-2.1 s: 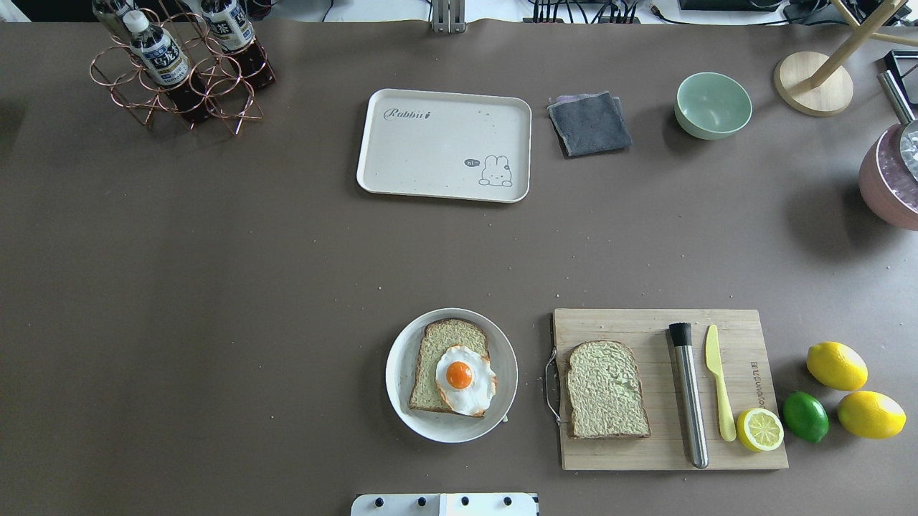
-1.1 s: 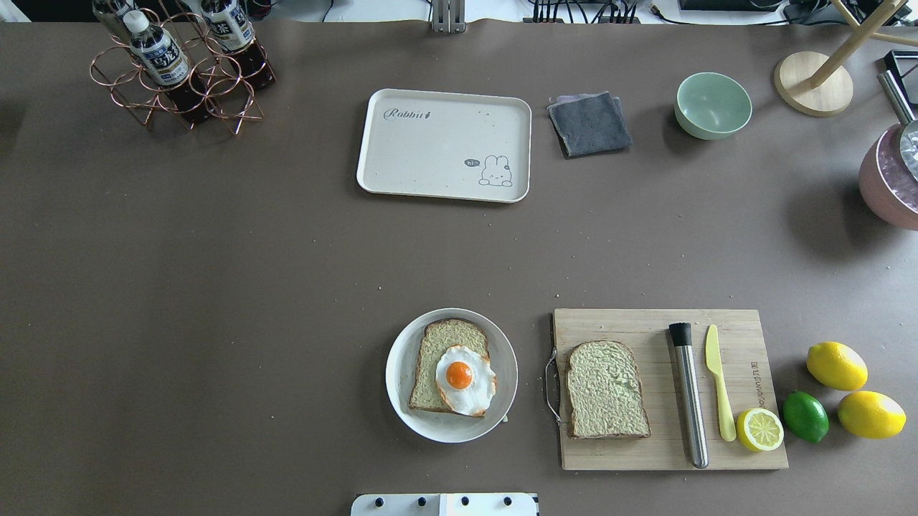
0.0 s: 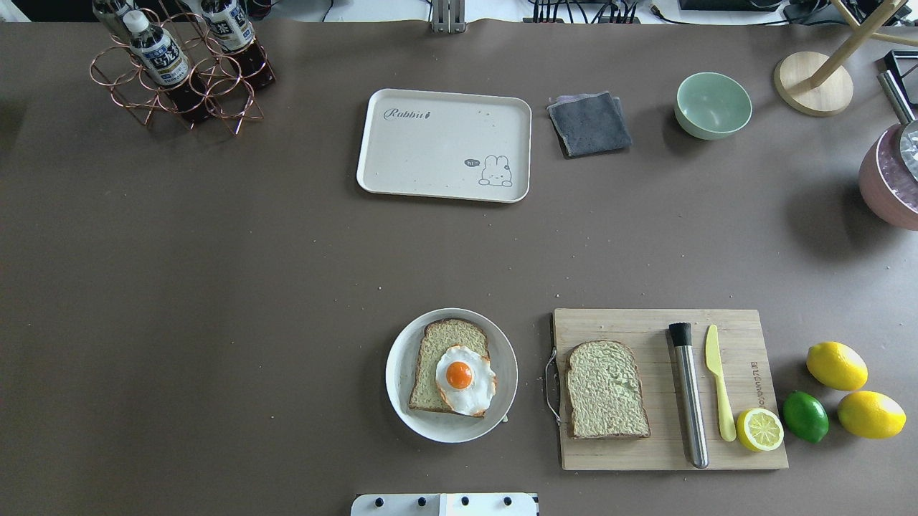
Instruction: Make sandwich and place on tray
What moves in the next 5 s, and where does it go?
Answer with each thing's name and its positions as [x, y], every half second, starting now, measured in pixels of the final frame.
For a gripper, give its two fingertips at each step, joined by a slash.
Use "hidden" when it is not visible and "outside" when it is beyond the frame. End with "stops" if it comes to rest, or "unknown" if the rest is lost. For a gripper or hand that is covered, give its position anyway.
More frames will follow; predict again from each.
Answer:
robot's left gripper: outside outside outside [43, 160]/[92, 171] [179, 198]/[229, 200] [257, 223]/[307, 222] [272, 229]/[323, 227] [276, 230]/[327, 229] stops
robot's right gripper: outside outside [883, 168]/outside [747, 204]/[797, 209] [686, 270]/[742, 276] [618, 353]/[674, 361] [620, 395]/[668, 400] [628, 400]/[668, 404] [624, 412]/[662, 416] [624, 420]/[651, 423] [629, 420]/[633, 421]

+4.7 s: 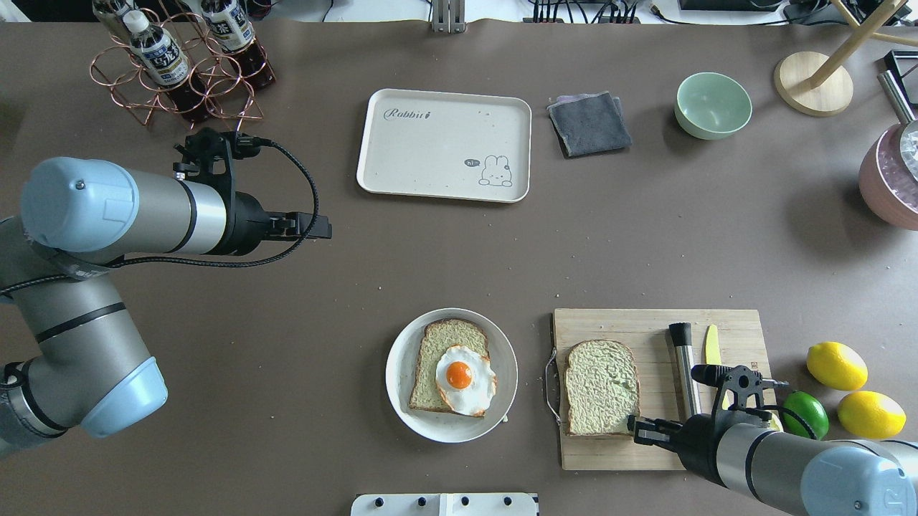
plain bread slice: [602, 388] [598, 377] [583, 364] [560, 354] [525, 358] [457, 373] [450, 367] stops
robot's left gripper: [279, 231]/[330, 231] [279, 232]/[330, 231] [284, 234]/[335, 234] [290, 242]/[341, 242] [292, 245]/[343, 246] [293, 246]/[343, 246] [298, 251]/[349, 253] [299, 253]/[350, 255] [299, 253]/[350, 255] [305, 261]/[355, 263] [328, 294]/[380, 293]
robot's right gripper: [630, 421]/[639, 422] [628, 417]/[633, 417] [622, 395]/[626, 395] [552, 386]/[555, 386] [491, 407]/[495, 408] [474, 409]/[478, 409] [480, 398]/[483, 399] [477, 394]/[481, 395] [478, 393]/[488, 395] [471, 359]/[519, 369] [543, 271]/[598, 282]

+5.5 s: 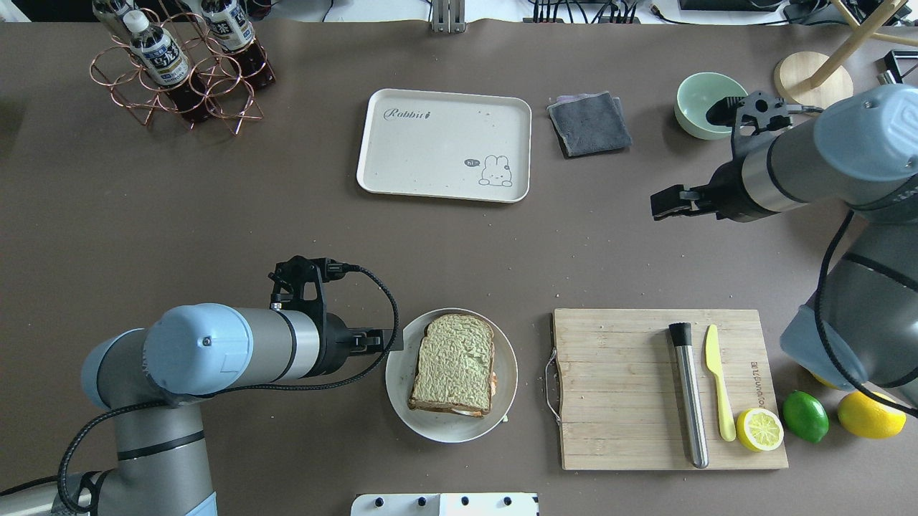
plain bread slice: [453, 364] [453, 364] [453, 364] [456, 362] [468, 353] [473, 329] [467, 273] [446, 197] [440, 138] [448, 115] [455, 123]
round white plate: [452, 374] [452, 374] [452, 374] [454, 373] [462, 367] [467, 344] [462, 288] [442, 212] [435, 151] [441, 126] [451, 135]
dark-crusted bread slice: [450, 368] [450, 368] [450, 368] [453, 367] [463, 360] [468, 337] [462, 282] [443, 206] [436, 147] [443, 123] [453, 132]
fried egg: [466, 380] [466, 380] [466, 380] [469, 378] [479, 372] [485, 347] [479, 291] [459, 214] [451, 154] [457, 131] [466, 138]
robot's left gripper: [353, 339]/[401, 338] [377, 362]/[398, 362] [385, 362]/[406, 362] [386, 363]/[401, 362] [401, 360]/[403, 360] [408, 328]/[409, 328] [392, 253]/[393, 253] [372, 175]/[374, 174] [376, 122]/[377, 122] [395, 126]/[397, 126] [404, 132]/[410, 131]
robot's right gripper: [656, 216]/[713, 215] [741, 199]/[799, 193] [753, 198]/[811, 192] [753, 197]/[812, 191] [753, 197]/[812, 191] [769, 201]/[829, 196] [838, 211]/[901, 204] outside outside outside outside

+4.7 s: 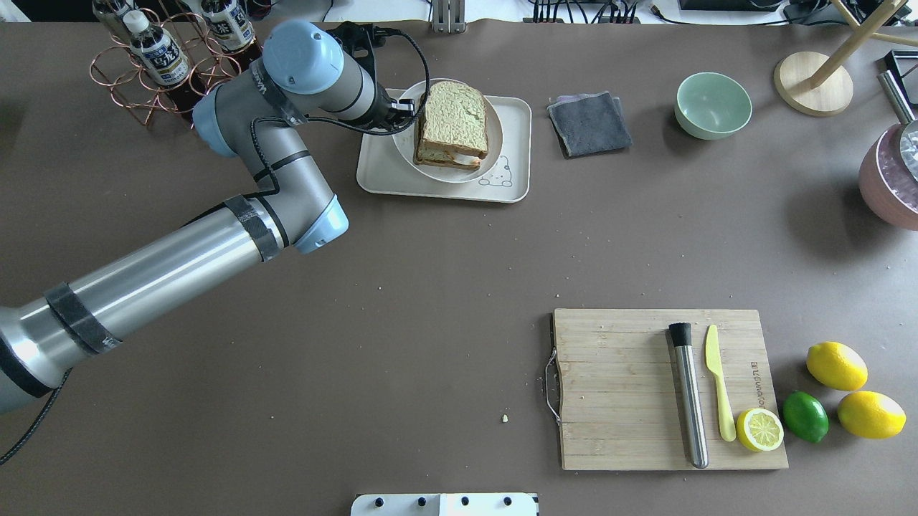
robot's left gripper: [404, 131]/[406, 131] [389, 126]/[417, 124] [353, 125]/[401, 121] [243, 130]/[291, 130] [85, 136]/[133, 147] outside outside outside outside outside outside

